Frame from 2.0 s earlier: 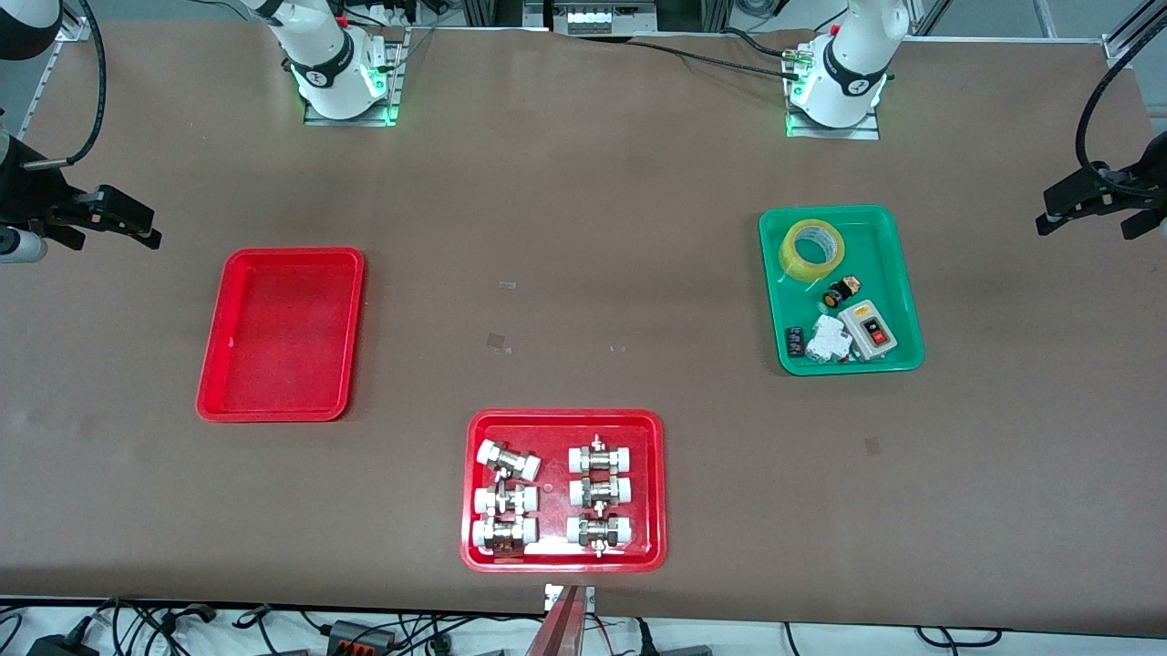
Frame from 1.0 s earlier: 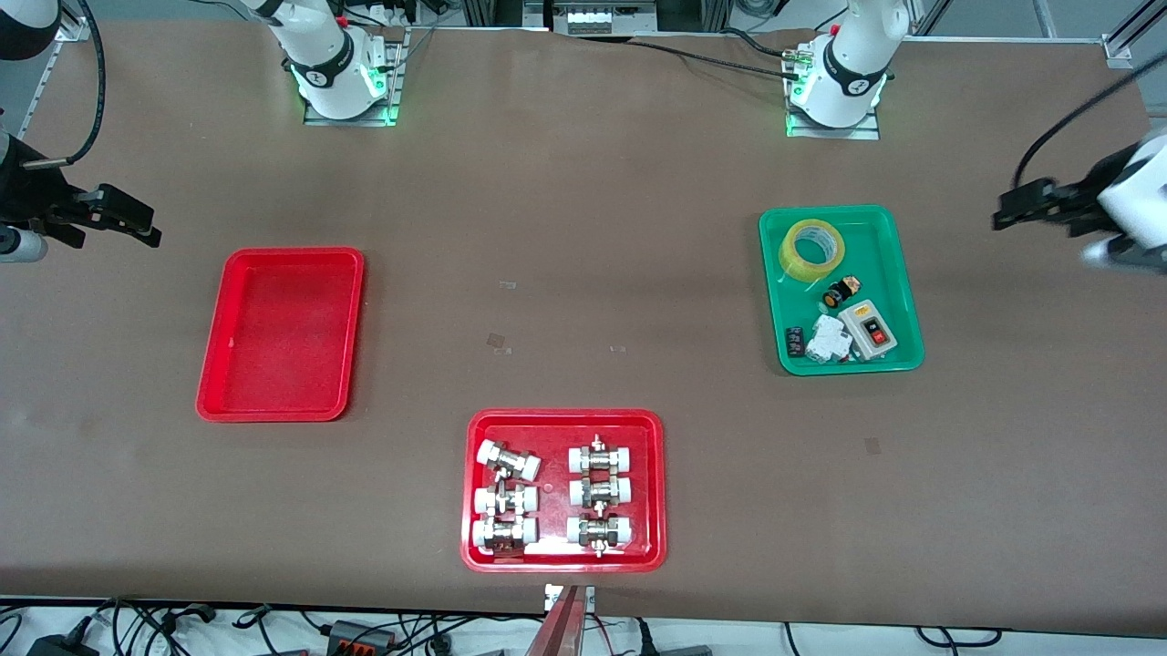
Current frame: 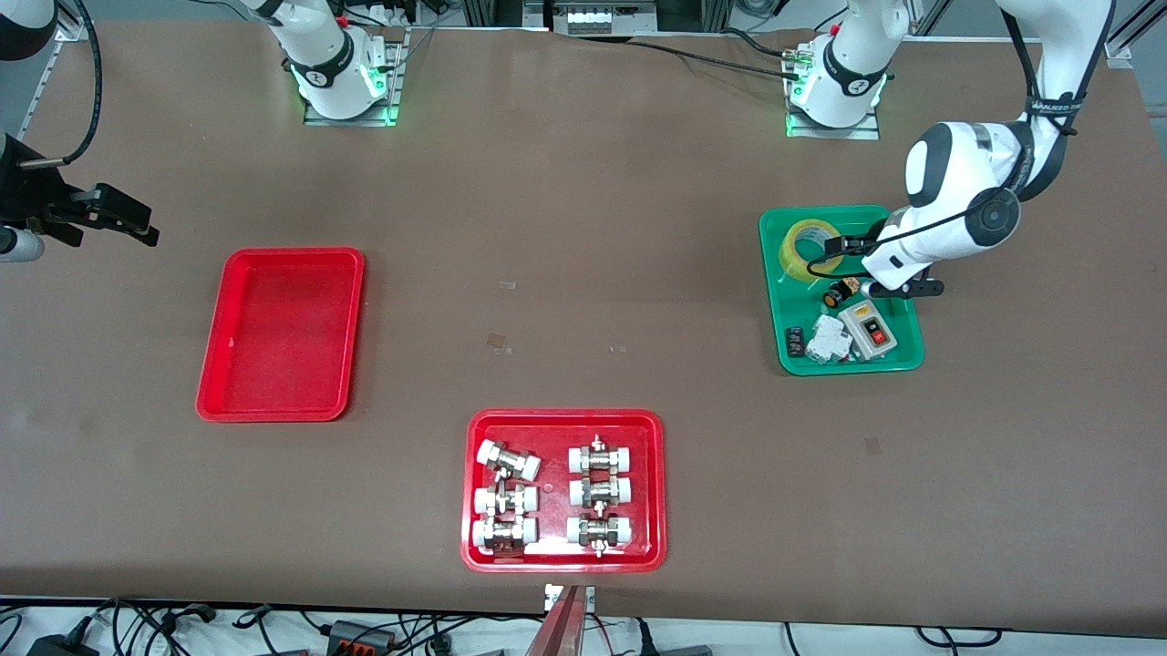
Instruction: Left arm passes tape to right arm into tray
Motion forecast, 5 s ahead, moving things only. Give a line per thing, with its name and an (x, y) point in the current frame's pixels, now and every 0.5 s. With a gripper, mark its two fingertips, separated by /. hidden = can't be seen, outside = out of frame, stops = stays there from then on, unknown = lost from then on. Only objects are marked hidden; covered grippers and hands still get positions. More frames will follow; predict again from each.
yellow tape roll: (811, 250) (811, 250) (811, 250) (805, 251) (807, 255) (767, 206) (637, 137) (569, 168) (552, 190) stops
robot's left gripper: (830, 252)/(876, 250) (819, 248)/(860, 246) (828, 246)/(843, 245) (828, 247)/(838, 247) (831, 254)/(841, 255) (802, 209)/(814, 211) (664, 121)/(677, 122) (592, 183)/(603, 182) (578, 183)/(590, 182) stops
robot's right gripper: (82, 240)/(152, 240) (81, 240)/(151, 240) (80, 239)/(150, 239) (81, 238)/(151, 238) (82, 238)/(152, 238) (87, 238)/(157, 238) (136, 255)/(202, 252) (233, 269)/(294, 254) (374, 243)/(422, 213) (458, 205)/(507, 181) (502, 204)/(549, 185)

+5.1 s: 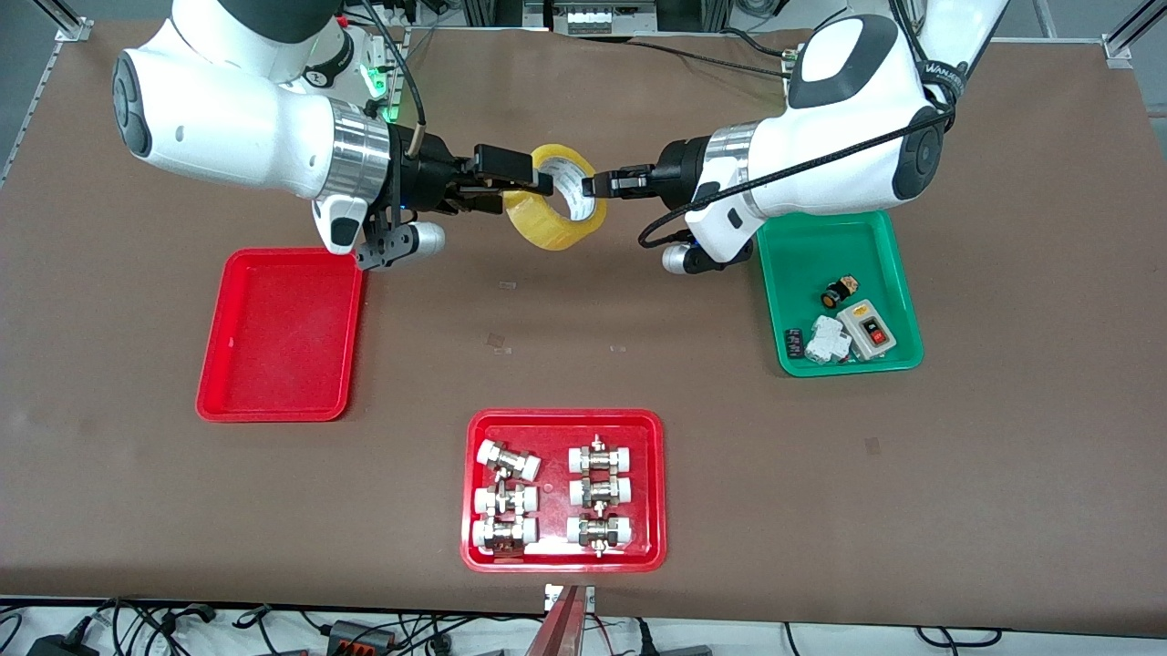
yellow tape roll: (554, 197) (556, 197) (558, 197) (559, 198) (553, 226) (429, 319) (318, 345) (294, 339) (289, 330) (280, 323) (271, 326)
robot's left gripper: (583, 188)/(595, 187) (583, 188)/(595, 187) (586, 189)/(598, 188) (587, 186)/(609, 184) (679, 195)/(727, 189) (843, 201)/(890, 211) (915, 196)/(979, 216) (970, 197)/(1039, 215) (973, 181)/(1052, 194) (990, 188)/(1072, 193) (1010, 200)/(1086, 199)
robot's right gripper: (503, 205)/(550, 187) (508, 207)/(552, 191) (523, 204)/(551, 193) (524, 203)/(552, 192) (526, 212)/(553, 203) (426, 308)/(445, 312) (278, 336)/(287, 339) (271, 329)/(278, 329) (275, 322)/(281, 320) (260, 315)/(273, 310) (237, 322)/(261, 313)

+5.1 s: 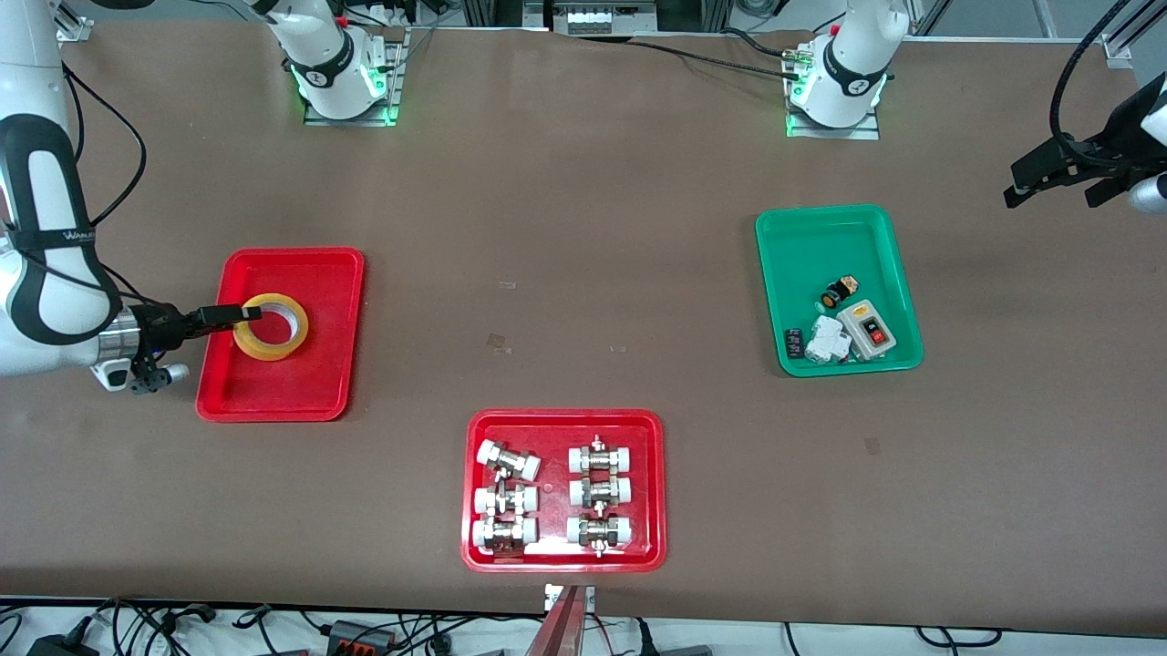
robot's left gripper: (1009, 201)/(1085, 200) (1007, 201)/(1083, 201) (1007, 200)/(1083, 202) (1036, 199)/(1114, 205) (1049, 212)/(1132, 218) (1039, 219)/(1120, 227) stops
robot's right gripper: (231, 323)/(258, 313) (164, 327)/(211, 316) (97, 315)/(166, 308) (61, 306)/(133, 309) (42, 311)/(118, 314) (36, 301)/(112, 305) (71, 265)/(143, 269) (79, 252)/(150, 255) stops

